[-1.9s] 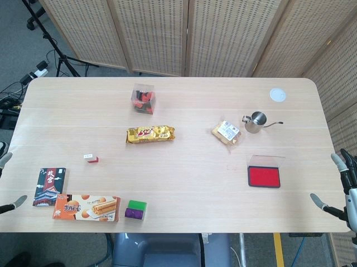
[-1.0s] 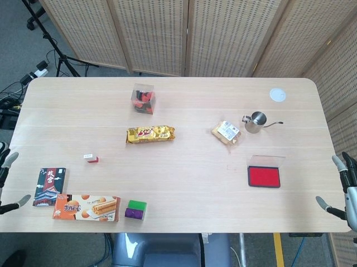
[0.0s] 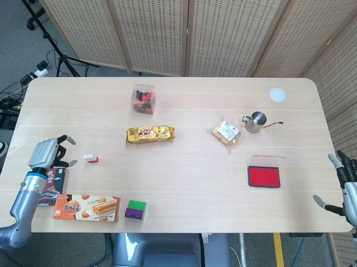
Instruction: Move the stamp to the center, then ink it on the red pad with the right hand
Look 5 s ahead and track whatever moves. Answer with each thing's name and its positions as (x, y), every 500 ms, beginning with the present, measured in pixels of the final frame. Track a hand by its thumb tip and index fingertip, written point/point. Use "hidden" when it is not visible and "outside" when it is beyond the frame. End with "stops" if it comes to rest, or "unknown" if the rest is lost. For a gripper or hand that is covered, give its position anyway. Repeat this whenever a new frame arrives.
small white and red stamp: (91, 159) (91, 159) (92, 158) (102, 155) (141, 148) (172, 154) (181, 158) stops
left robot hand: (76, 161)/(75, 143) (84, 161)/(83, 148) (90, 159)/(90, 152) (99, 156)/(100, 150) (138, 150)/(139, 143) (170, 157)/(172, 150) (179, 160)/(182, 151) (182, 161)/(186, 140) (163, 150)/(171, 116) (95, 144)/(89, 103) (36, 152)/(18, 108)
right robot hand: (314, 196)/(329, 154) (314, 195)/(329, 154) (314, 195)/(329, 154) (314, 195)/(329, 153) (314, 194)/(329, 153) (318, 192)/(334, 151) (321, 191)/(338, 150) (321, 190)/(339, 149) (319, 190)/(337, 149) (302, 178)/(313, 136) (258, 163)/(257, 122)

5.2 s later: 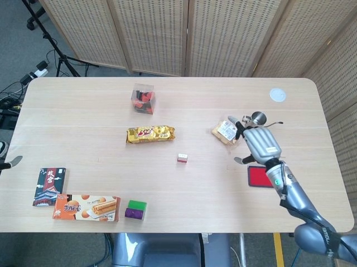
small white and red stamp: (182, 158) (182, 158) (182, 158) (182, 158) (182, 158) (182, 158) (182, 157) (199, 155) (228, 159) (249, 170) (260, 173)
left robot hand: (22, 157)/(0, 113) (27, 159)/(7, 116) (31, 160)/(12, 117) (32, 160)/(14, 117) (32, 160)/(14, 117) (31, 160)/(13, 117) (31, 160)/(13, 117) (34, 161)/(18, 118) (39, 163)/(25, 121) (43, 165)/(30, 123) (44, 166)/(33, 124)
right robot hand: (235, 159)/(229, 117) (200, 154)/(198, 131) (193, 158)/(193, 142) (190, 159)/(190, 146) (186, 161)/(186, 149) (185, 160)/(184, 151) (185, 159)/(185, 153) (202, 157)/(202, 151) (232, 161)/(231, 155) (253, 172)/(253, 166) (263, 175)/(263, 169)

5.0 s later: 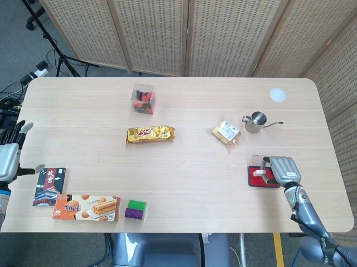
small white and red stamp: (259, 173) (264, 173) (266, 175) (262, 171) (250, 167) (235, 170) (231, 174) stops
left robot hand: (44, 166)/(32, 123) (46, 167)/(35, 125) (47, 167)/(36, 125) (46, 167)/(35, 125) (46, 167)/(35, 125) (45, 167)/(35, 126) (45, 168)/(35, 126) (45, 168)/(35, 126) (46, 168)/(35, 126) (45, 170)/(35, 129) (44, 178)/(33, 136)
right robot hand: (263, 175)/(262, 169) (267, 175)/(267, 169) (269, 177)/(268, 171) (266, 173)/(266, 167) (254, 169)/(253, 163) (240, 172)/(239, 166) (235, 176)/(235, 170) (234, 177)/(234, 171) (235, 179)/(233, 171) (240, 180)/(239, 164) (257, 180)/(261, 144)

